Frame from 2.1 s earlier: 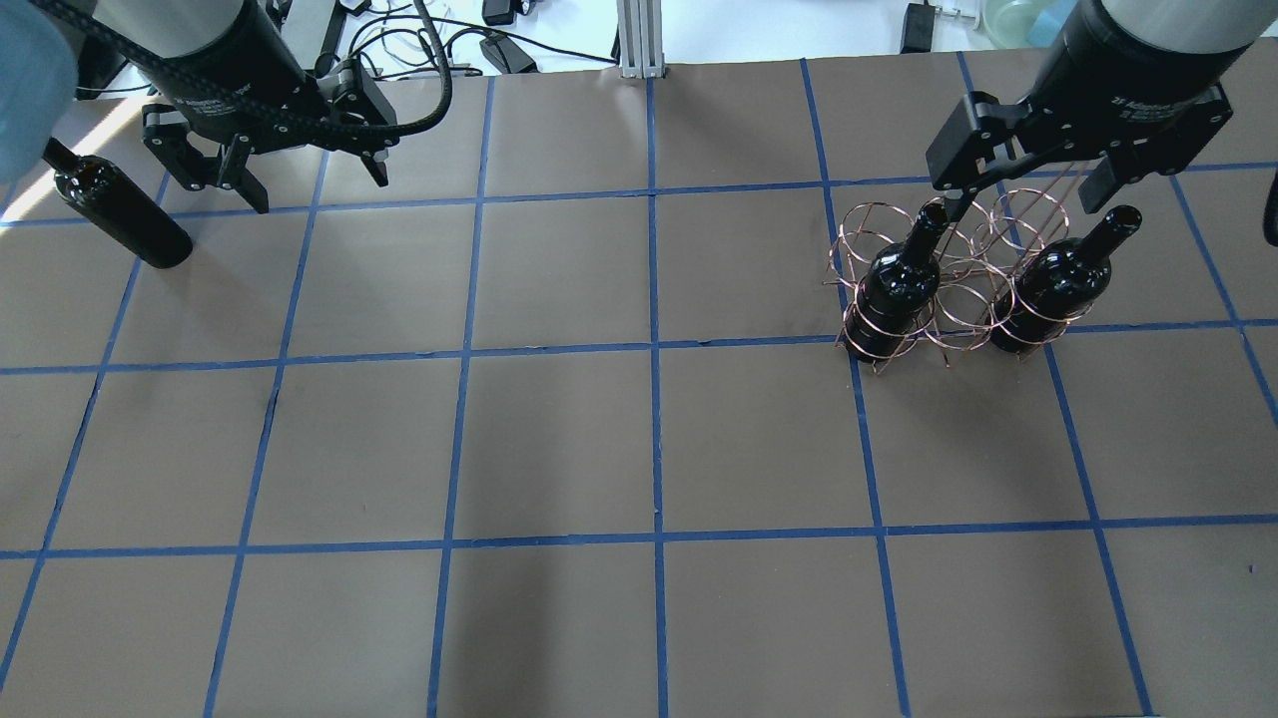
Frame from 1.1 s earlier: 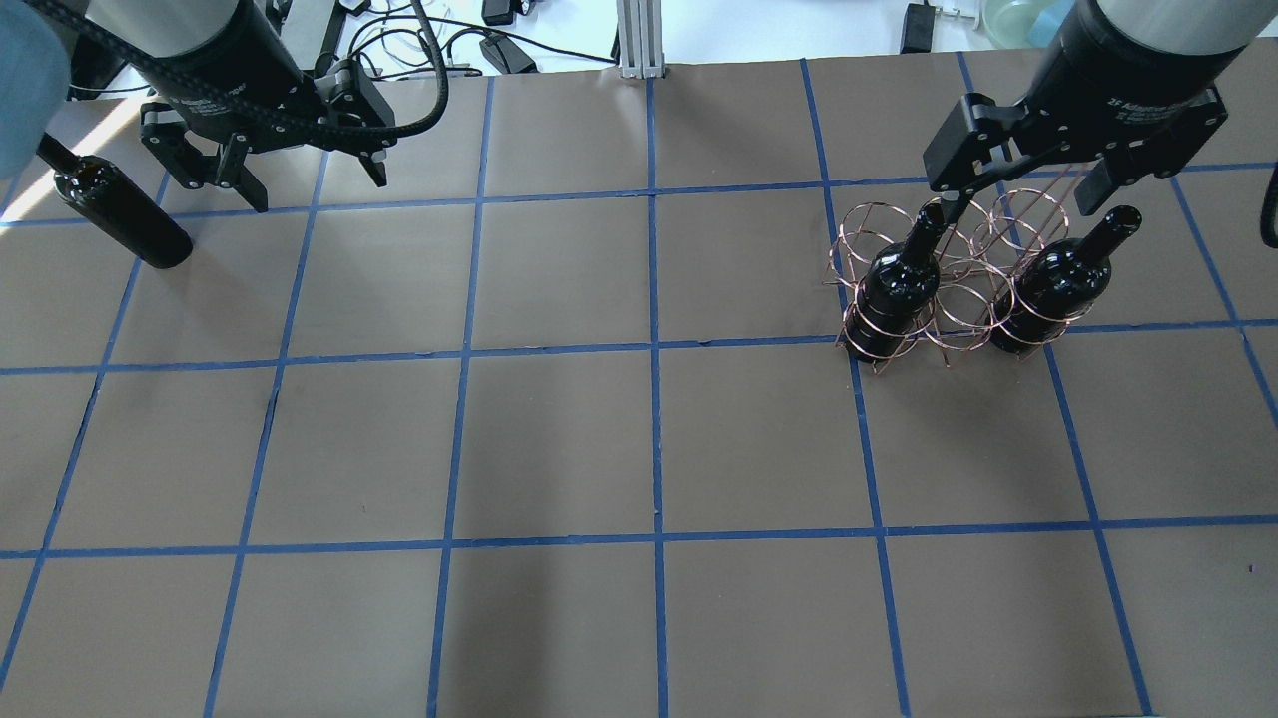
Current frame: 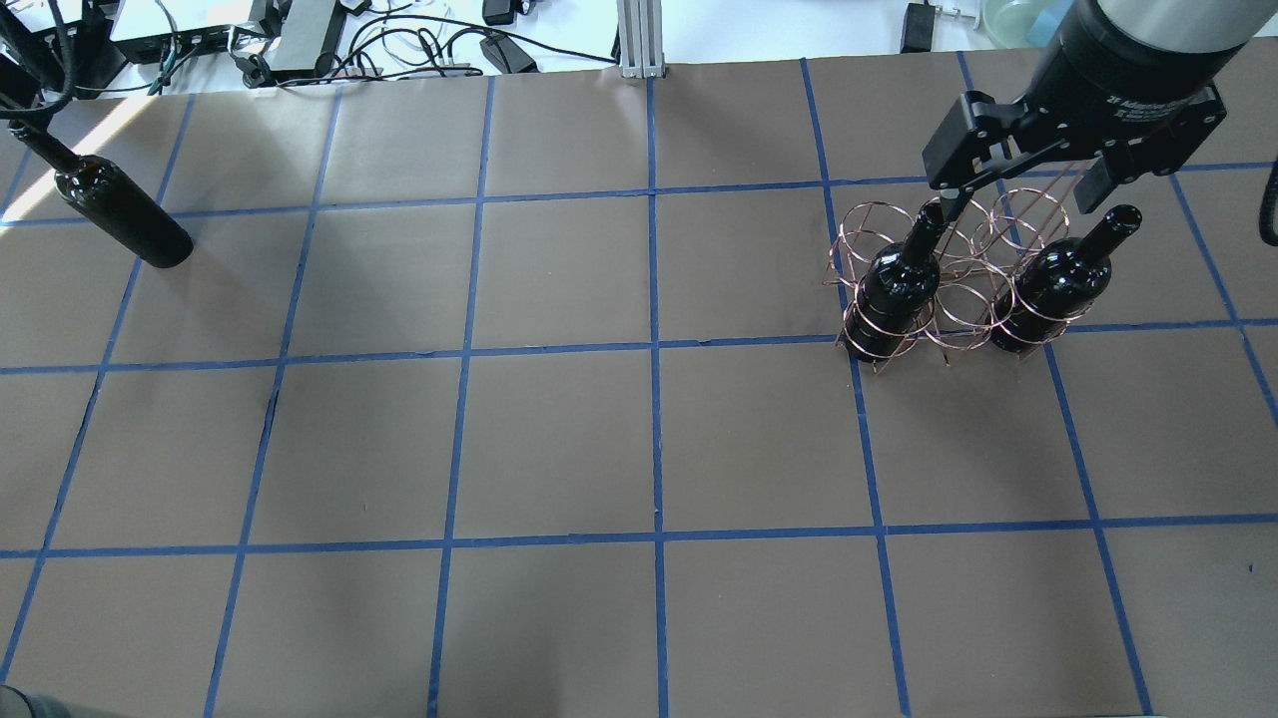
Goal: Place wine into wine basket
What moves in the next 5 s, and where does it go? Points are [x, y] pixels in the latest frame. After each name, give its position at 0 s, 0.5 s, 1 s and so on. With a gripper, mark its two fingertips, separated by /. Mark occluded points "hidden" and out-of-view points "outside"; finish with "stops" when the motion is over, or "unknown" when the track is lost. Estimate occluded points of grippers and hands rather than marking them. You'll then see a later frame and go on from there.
dark wine bottle: [116, 203] [116, 203] [116, 203] [116, 203] [116, 203] [116, 203] [114, 202] [105, 221] [126, 299] [199, 360] [340, 367]
robot's left gripper: outside/[34, 118] outside/[10, 138] outside/[38, 133] [22, 121]/[91, 132] [23, 136]/[90, 149] [9, 135]/[65, 147] [28, 140]/[53, 145] [13, 146]/[39, 150] [29, 230]/[56, 235] [90, 311]/[121, 312] [285, 316]/[319, 311]

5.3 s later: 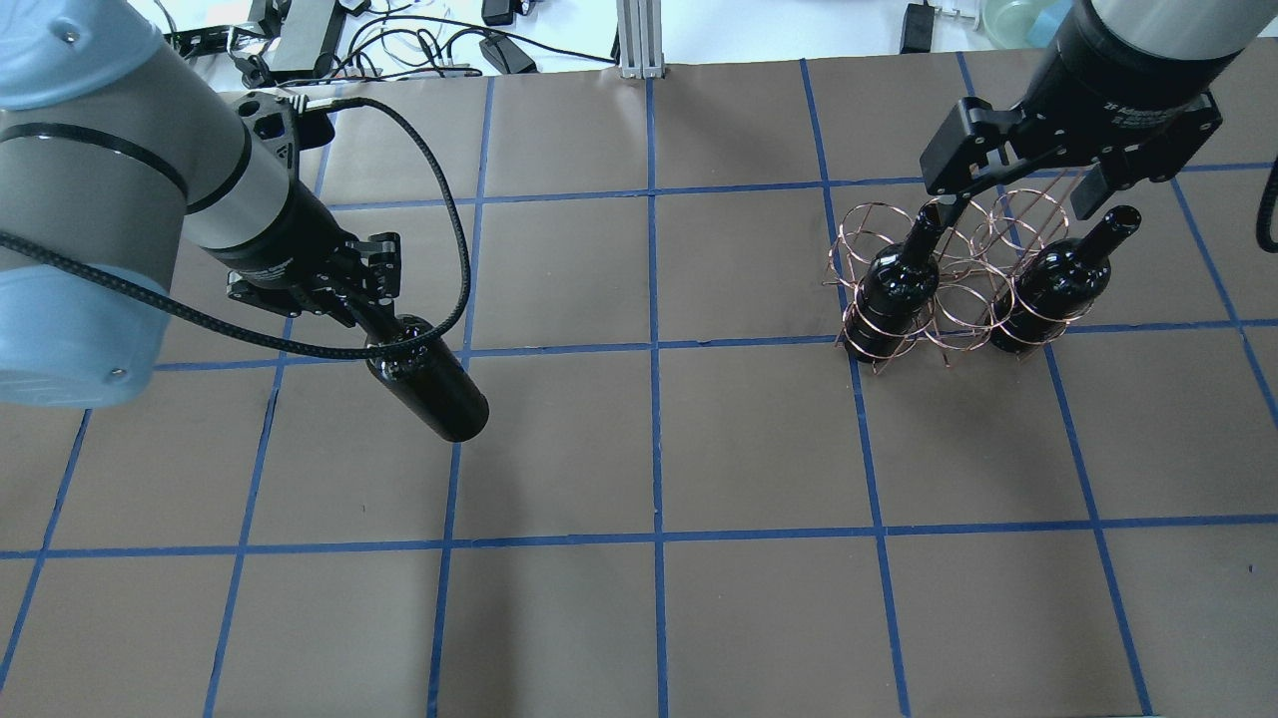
dark wine bottle: [419, 371] [436, 348] [448, 338] [459, 332] [470, 338] stops
robot's left gripper: [351, 315]/[384, 309] [376, 294]/[408, 289] [389, 289]/[421, 285] [412, 284]/[444, 280] [402, 287]/[467, 280] [326, 273]/[431, 260] [220, 261]/[340, 230] [153, 267]/[277, 243] outside/[18, 246] outside outside
robot's right gripper: [949, 217]/[1073, 210] [947, 218]/[1072, 211] [947, 219]/[1071, 213] [947, 221]/[1071, 214] [947, 221]/[1071, 215] [938, 219]/[1062, 215] [813, 245]/[937, 249] [564, 274]/[676, 286] [442, 308]/[540, 322] [397, 308]/[491, 320] [388, 299]/[480, 300]

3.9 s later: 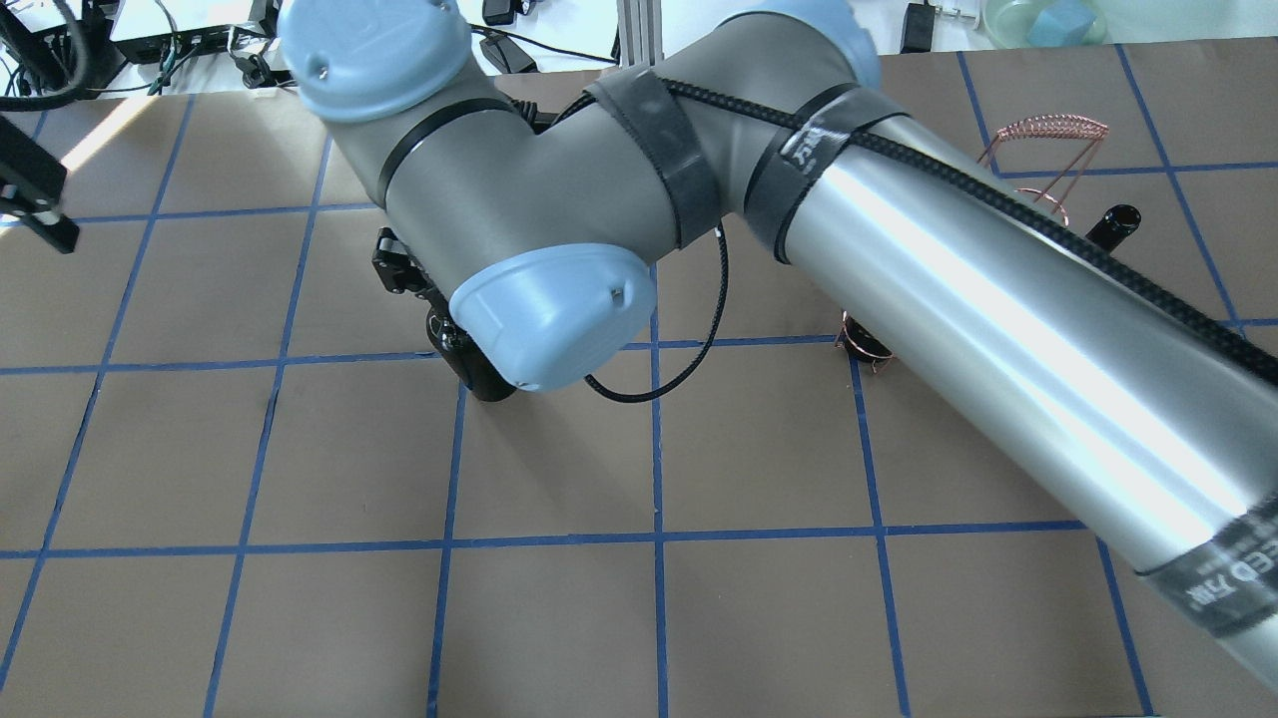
dark wine bottle: [471, 339] [471, 339] [471, 339] [471, 339] [471, 339] [471, 339] [463, 339] [455, 328] [554, 288] [713, 268] [885, 262]
robot's left gripper: outside/[71, 243] outside outside outside outside outside outside outside outside outside/[12, 242] [75, 285]/[198, 240]
robot's right gripper: [451, 305]/[551, 318] [405, 313]/[500, 325] [387, 298]/[480, 302] [397, 302]/[486, 300] [404, 299]/[485, 297] [423, 301]/[467, 300] [424, 297]/[458, 296] [424, 292]/[456, 290] [502, 235]/[537, 233] [739, 199]/[780, 194] [912, 196]/[959, 186]

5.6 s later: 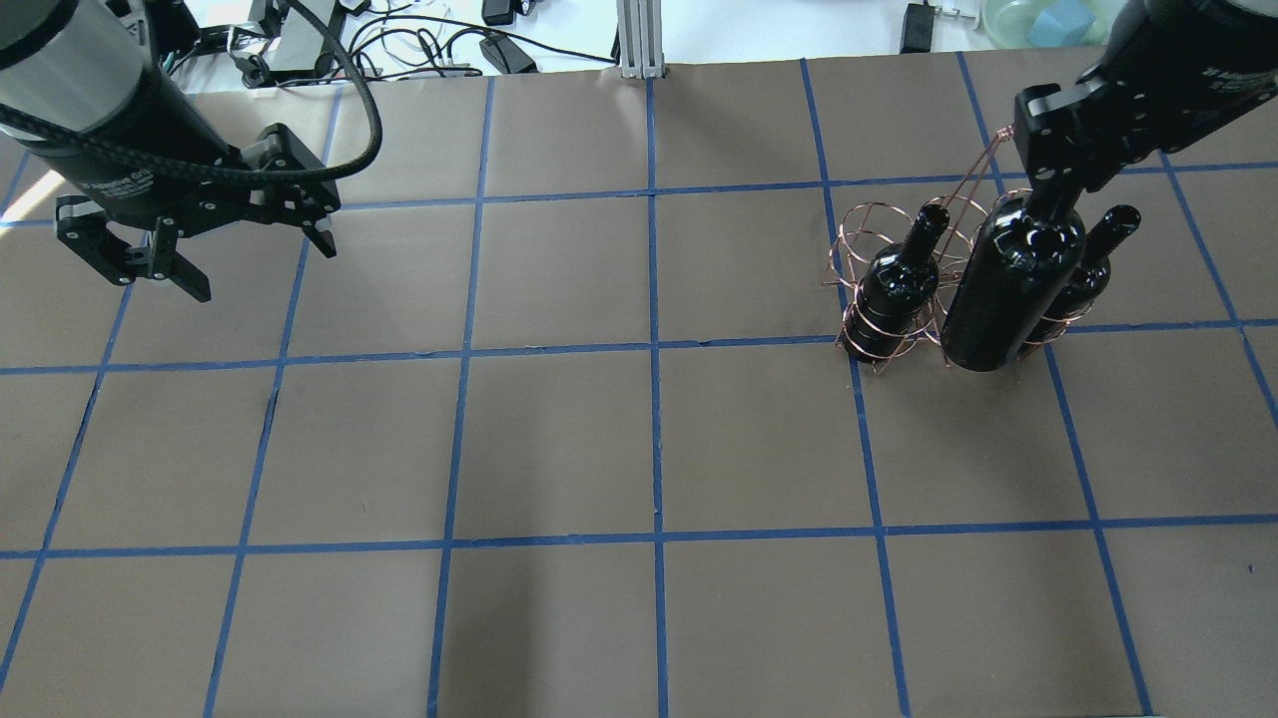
dark wine bottle: [1014, 273] [1037, 270] [1047, 247] [1042, 229] [1029, 228] [1019, 234] [1010, 238] [1003, 241] stops
robot's left gripper: [208, 289]/[323, 248] [230, 278]/[343, 243] [236, 280]/[348, 245] [242, 286]/[352, 252] [241, 286]/[353, 253] [241, 286]/[352, 253] [240, 285]/[351, 252] [231, 265]/[343, 252] [241, 260]/[351, 254] [232, 234]/[342, 230] [225, 212]/[334, 207]
robot's right gripper: [1037, 186]/[1083, 180] [1070, 192]/[1112, 185] [1092, 171]/[1131, 165] [1086, 138]/[1124, 133] [1071, 145]/[1108, 143] [1060, 152]/[1096, 149] [1036, 160]/[1071, 157] [1033, 161]/[1069, 157] [1043, 153]/[1079, 149] [1037, 158]/[1071, 152] [1034, 164]/[1068, 158]

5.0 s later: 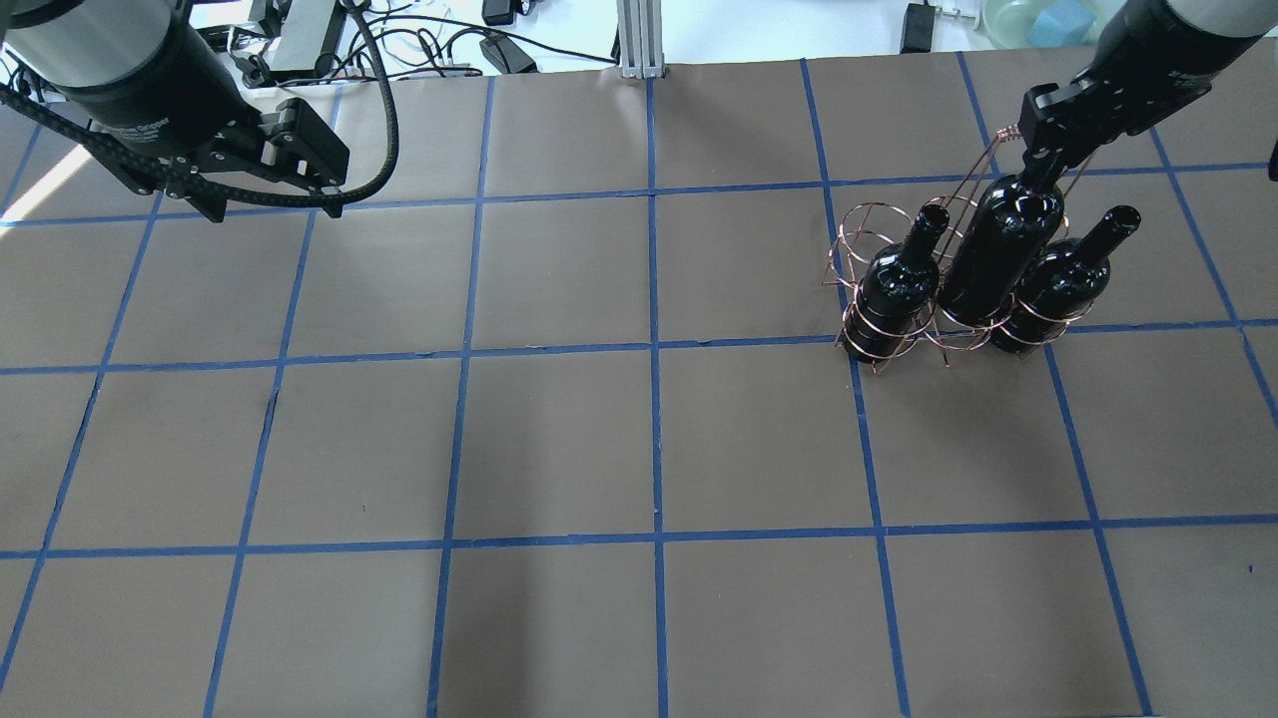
dark wine bottle: [1002, 245] [994, 253] [988, 262] [983, 273] [979, 280] stops
robot's right gripper: [1034, 164]/[1067, 158] [1019, 176]/[1051, 170] [1010, 189]/[1041, 184] [1004, 203]/[1034, 198] [998, 212]/[1028, 207] [999, 215]/[1028, 210] [994, 192]/[1062, 183] [1002, 152]/[1109, 148] [940, 173]/[1063, 180] [898, 164]/[1026, 171] [886, 146]/[1015, 147]

